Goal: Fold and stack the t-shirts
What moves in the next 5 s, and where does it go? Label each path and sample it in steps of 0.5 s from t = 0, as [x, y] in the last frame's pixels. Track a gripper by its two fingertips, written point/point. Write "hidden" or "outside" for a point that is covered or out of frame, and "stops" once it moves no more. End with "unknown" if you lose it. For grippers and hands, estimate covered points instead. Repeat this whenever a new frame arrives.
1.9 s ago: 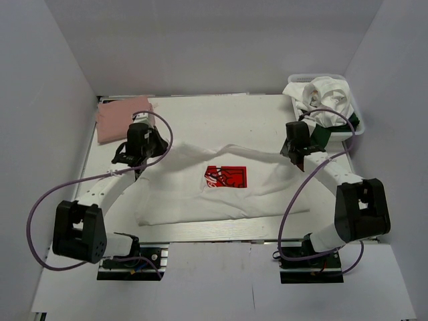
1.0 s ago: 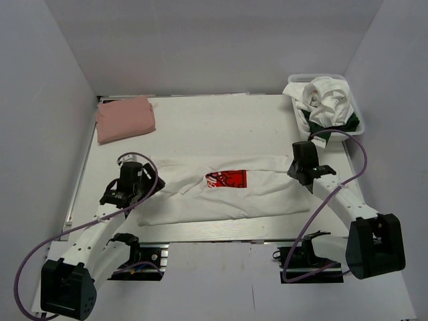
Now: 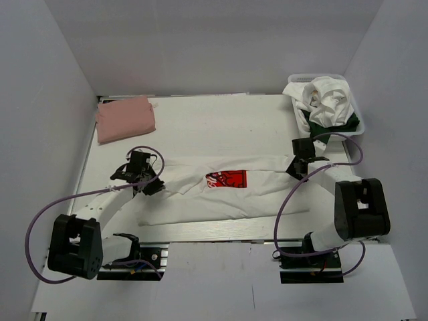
robot's left gripper: [162, 188]/[164, 187] [163, 176]/[163, 176] [159, 183]/[161, 182] [159, 187]/[163, 183] [157, 185]/[168, 178] [175, 187]/[194, 184] [184, 187]/[194, 188] [188, 189]/[188, 189] [198, 188]/[198, 188] [197, 198]/[214, 198] [182, 183]/[204, 177]
robot's right gripper: [293, 173]/[299, 176] [297, 164]/[297, 164] [285, 158]/[304, 168] [218, 189]/[231, 175] [218, 182]/[230, 166] [238, 172]/[257, 163] [252, 170]/[273, 166] [254, 169]/[275, 167] [254, 172]/[274, 169] [254, 175]/[274, 173] [257, 161]/[277, 164]

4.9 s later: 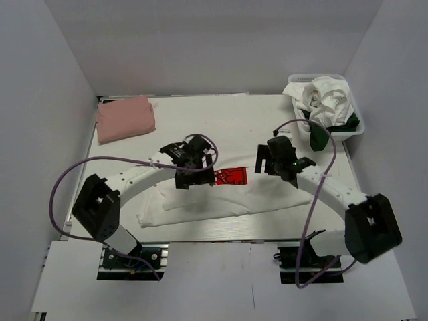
white t-shirt with red print: [223, 187] [223, 184] [224, 170] [222, 163] [221, 160] [221, 160] [221, 160] [221, 160] [220, 149] [219, 135] [218, 133]
robot's left gripper: [189, 187]/[211, 184] [171, 186]/[189, 176] [190, 136]/[208, 130] [217, 112]/[231, 106] [214, 104]/[230, 100] [184, 135]/[202, 129] [186, 219]/[203, 213] [198, 223]/[201, 222] [202, 205]/[202, 205] [203, 152]/[203, 152] [199, 138]/[199, 138]
robot's right gripper: [258, 166]/[279, 168] [255, 154]/[273, 158] [248, 187]/[267, 188] [231, 227]/[244, 217] [233, 200]/[250, 192] [241, 203]/[260, 197] [251, 214]/[265, 214] [252, 220]/[254, 220] [248, 202]/[248, 202] [245, 153]/[245, 153] [242, 138]/[242, 138]

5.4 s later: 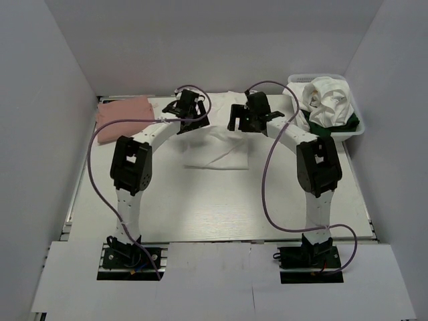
white t-shirt with red print: [217, 131] [217, 131] [217, 131] [217, 131] [217, 131] [217, 131] [217, 150] [217, 151] [218, 146] [218, 142] [217, 138]
robot's left gripper: [186, 130]/[205, 124] [174, 159]/[194, 154] [174, 159]/[193, 154] [179, 163]/[190, 161] [190, 162]/[190, 162] [190, 163]/[190, 163] [187, 182]/[187, 182] [189, 160]/[189, 160] [186, 134]/[186, 134] [183, 120]/[183, 120] [179, 121]/[196, 117]
robot's right gripper: [228, 128]/[246, 129] [222, 139]/[237, 135] [214, 128]/[228, 125] [231, 137]/[248, 134] [239, 167]/[255, 166] [244, 167]/[247, 167] [255, 176]/[255, 176] [257, 161]/[257, 161] [256, 132]/[256, 132] [248, 118]/[248, 118] [237, 116]/[252, 122]

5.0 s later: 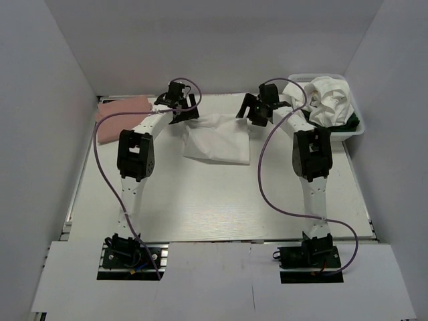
white t-shirt with red print: [217, 138] [217, 138] [212, 142] [208, 146] [207, 145] [205, 144] [205, 144] [205, 144] [206, 143] [200, 142] [165, 121]
robot's left gripper: [179, 121]/[196, 117] [187, 105]/[205, 103] [193, 157]/[208, 154] [184, 159]/[201, 156] [186, 123]/[204, 121] [186, 125]/[203, 123] [167, 129]/[186, 128] [165, 151]/[183, 148] [177, 146]/[182, 146] [173, 140]/[173, 140] [145, 101]/[145, 101]
robot's right gripper: [237, 116]/[252, 122] [232, 107]/[249, 112] [227, 126]/[242, 129] [233, 132]/[250, 132] [230, 153]/[245, 148] [236, 157]/[251, 151] [237, 159]/[253, 153] [235, 169]/[250, 162] [237, 169]/[252, 162] stops

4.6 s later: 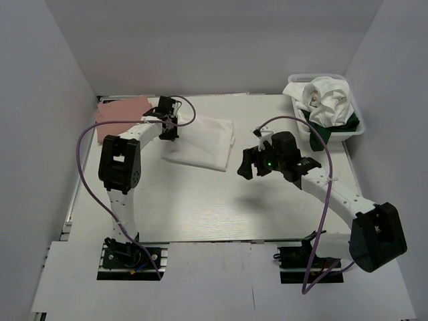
white t-shirt with red print: [199, 142] [161, 118] [142, 111] [122, 109] [117, 115] [117, 115] [117, 115] [121, 112] stops
robot's left gripper: [172, 139]/[172, 139] [143, 99]/[143, 99] [118, 92]/[118, 92] [88, 99]/[88, 99] [80, 126]/[85, 122] [77, 122]/[92, 110] [90, 112]/[105, 101] [107, 117]/[123, 109] [112, 114]/[129, 108] [139, 104]/[156, 96] [154, 155]/[171, 148]
robot's right gripper: [238, 171]/[254, 164] [239, 169]/[255, 162] [240, 168]/[256, 162] [240, 168]/[256, 161] [239, 167]/[256, 160] [239, 168]/[255, 161] [239, 169]/[255, 163] [238, 172]/[254, 165] [237, 172]/[253, 165] [239, 157]/[257, 153] [245, 164]/[263, 161]

